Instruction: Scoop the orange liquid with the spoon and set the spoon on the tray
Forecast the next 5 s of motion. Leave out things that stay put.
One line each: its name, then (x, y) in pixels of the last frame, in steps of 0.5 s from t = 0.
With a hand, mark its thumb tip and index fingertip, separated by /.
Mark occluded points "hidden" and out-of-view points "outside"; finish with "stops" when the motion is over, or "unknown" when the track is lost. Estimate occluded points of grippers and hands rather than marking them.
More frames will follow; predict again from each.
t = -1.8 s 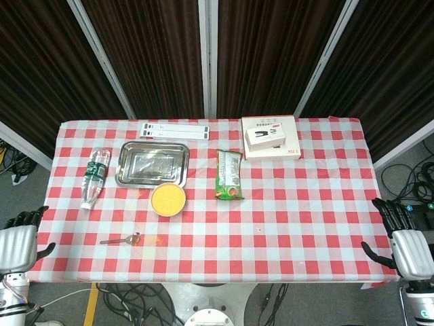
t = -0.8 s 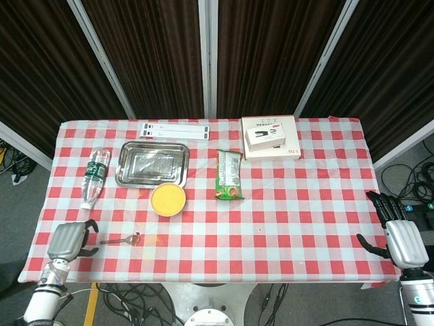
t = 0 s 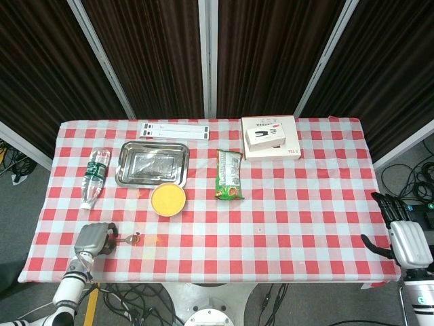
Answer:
metal spoon: (121, 240) (121, 235) (140, 198) (150, 199) (155, 200) (155, 200) (155, 200) (155, 199) (156, 189) (159, 191) (160, 195)
left hand: (114, 243)/(117, 236) (113, 237)/(116, 232) (132, 198)/(134, 194) (142, 199)/(145, 194) (148, 200)/(151, 194) (147, 200)/(151, 194) (147, 200)/(151, 194) (147, 197)/(151, 192) (150, 188)/(154, 182) (153, 190)/(157, 184) (154, 193)/(158, 188)
right hand: (361, 235)/(372, 194) (365, 234)/(376, 192) (369, 234)/(381, 192) (374, 233)/(388, 191) (378, 232)/(393, 189) stops

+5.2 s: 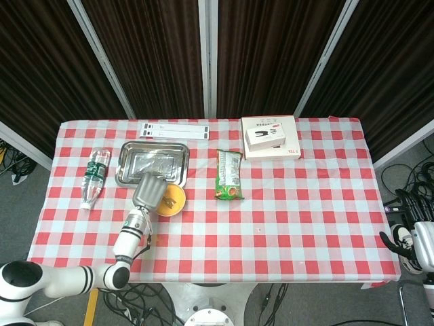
metal spoon: (161, 197) (155, 193) (156, 190) (158, 196) (159, 198) (155, 192) (151, 189) (153, 187) stops
left hand: (154, 194)/(159, 189) (147, 191)/(151, 185) (149, 187)/(155, 182) (152, 193)/(158, 188) (152, 195)/(157, 189) (147, 191)/(151, 186) (145, 187)/(150, 182) (147, 184)/(153, 180) (146, 183)/(152, 178) (147, 184)/(152, 179) (146, 187)/(151, 181)

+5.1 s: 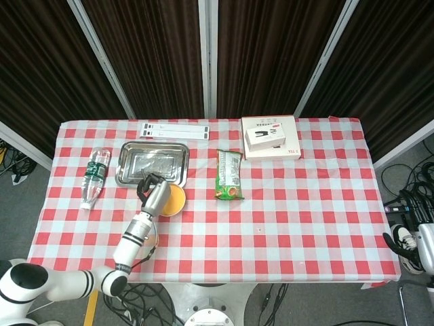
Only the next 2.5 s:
metal spoon: (151, 186) (153, 182) (158, 180) (152, 173) stops
left hand: (146, 187)/(151, 182) (147, 182)/(153, 177) (150, 179)/(155, 174) (141, 172)/(145, 167) (126, 174)/(130, 161) (87, 181)/(86, 152)

